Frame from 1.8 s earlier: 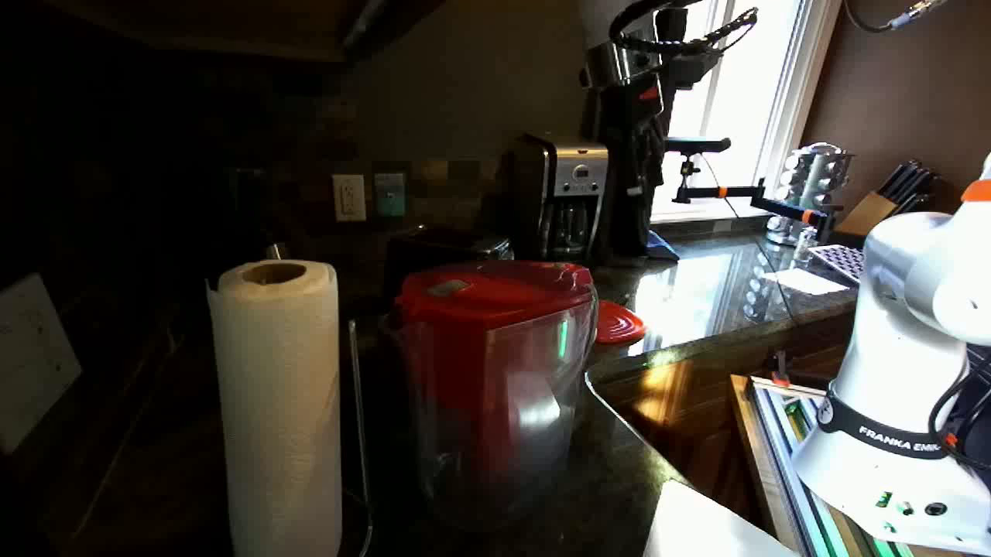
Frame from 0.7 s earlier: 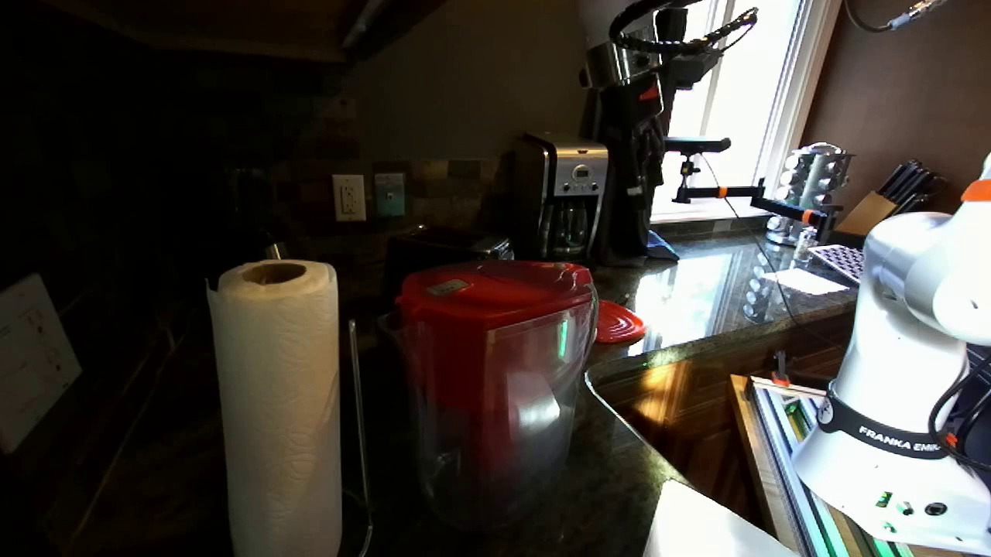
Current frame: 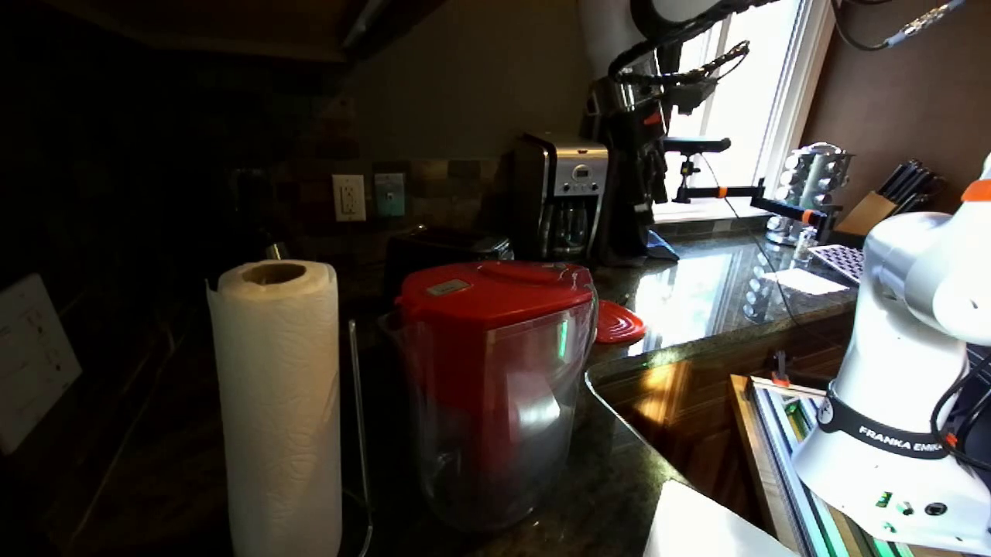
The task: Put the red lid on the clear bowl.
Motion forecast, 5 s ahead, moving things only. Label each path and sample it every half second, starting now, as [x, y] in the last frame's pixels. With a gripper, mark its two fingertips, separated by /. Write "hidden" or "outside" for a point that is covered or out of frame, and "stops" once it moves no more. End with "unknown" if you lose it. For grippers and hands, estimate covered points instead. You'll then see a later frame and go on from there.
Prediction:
gripper: [661, 203]/[648, 223] [641, 221]/[640, 241] [638, 238]/[650, 254] [642, 251]/[656, 264] [641, 252]/[655, 265] [635, 262]/[651, 275] [626, 279]/[643, 288] [618, 281]/[633, 289] [610, 287]/[623, 297] [608, 293]/[620, 303] [605, 298]/[615, 308]

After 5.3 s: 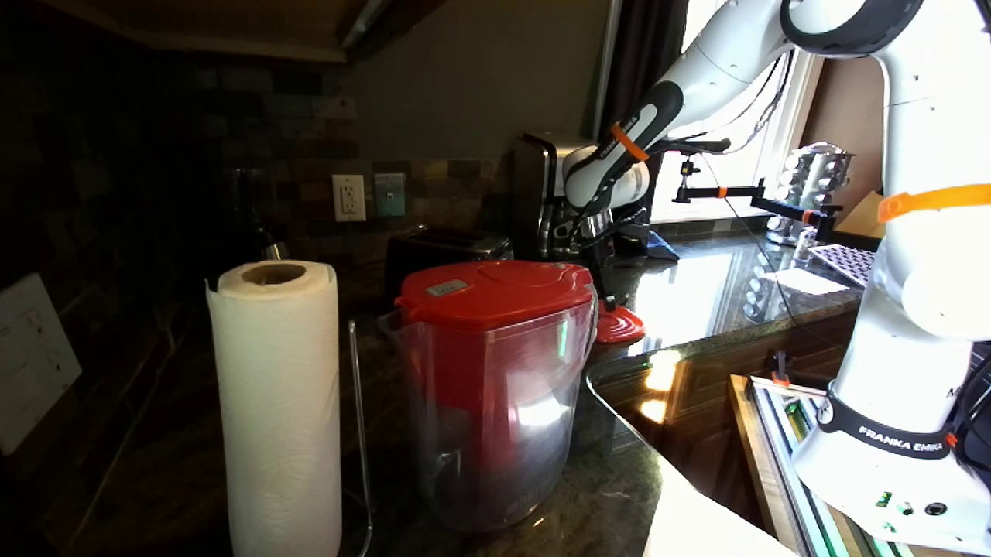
red lid: [609, 322] [609, 322] [609, 322] [609, 322] [609, 322] [609, 324] [610, 324] [610, 324] [612, 321] [615, 314] [617, 304]
gripper: [603, 300]/[612, 310] [604, 301]/[612, 311] [605, 300]/[613, 310] [605, 301]/[611, 309] [606, 300]/[611, 307] [606, 301]/[607, 304] [605, 302]/[606, 304] [599, 301]/[600, 303] [602, 297]/[603, 298] [607, 293]/[609, 294] [611, 282]/[614, 282]

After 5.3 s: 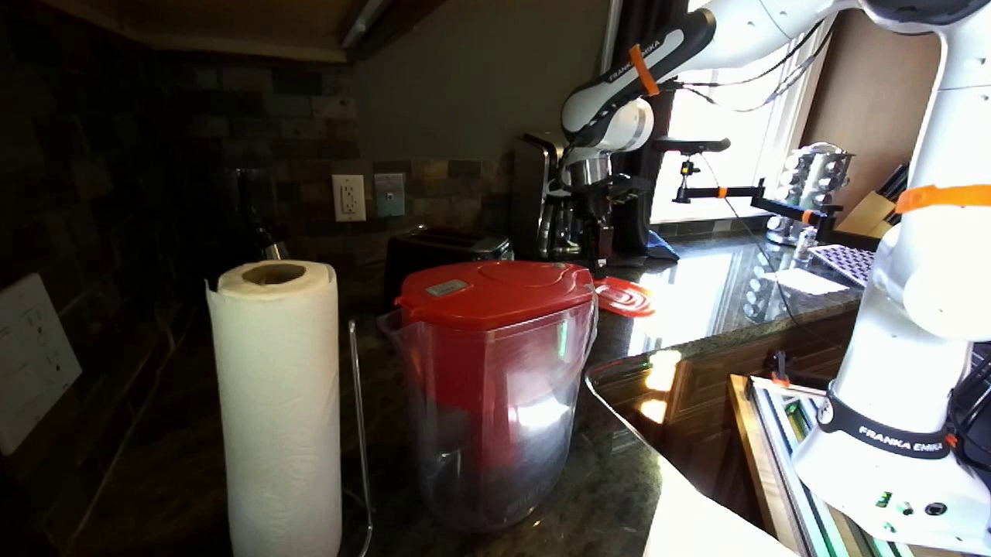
red lid: [618, 297] [597, 300] [575, 303] [567, 309] [565, 311] hidden hidden hidden hidden hidden hidden
gripper: [599, 278]/[603, 278] [575, 276]/[579, 276] [549, 274]/[552, 274] [542, 282]/[545, 284] [541, 284]/[544, 286] [535, 284]/[538, 287] [530, 287]/[533, 289] [529, 289]/[535, 294] [528, 284]/[540, 294] [551, 279]/[561, 290] [575, 255]/[584, 266]

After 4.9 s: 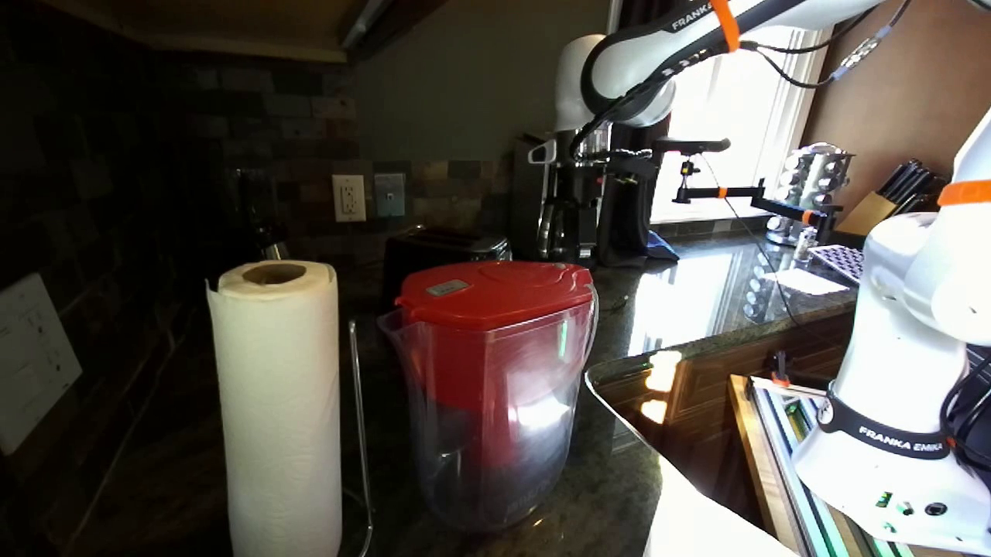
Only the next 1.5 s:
gripper: [573, 259]/[583, 270] [585, 236]/[593, 248] [593, 228]/[601, 241] [601, 227]/[609, 240]

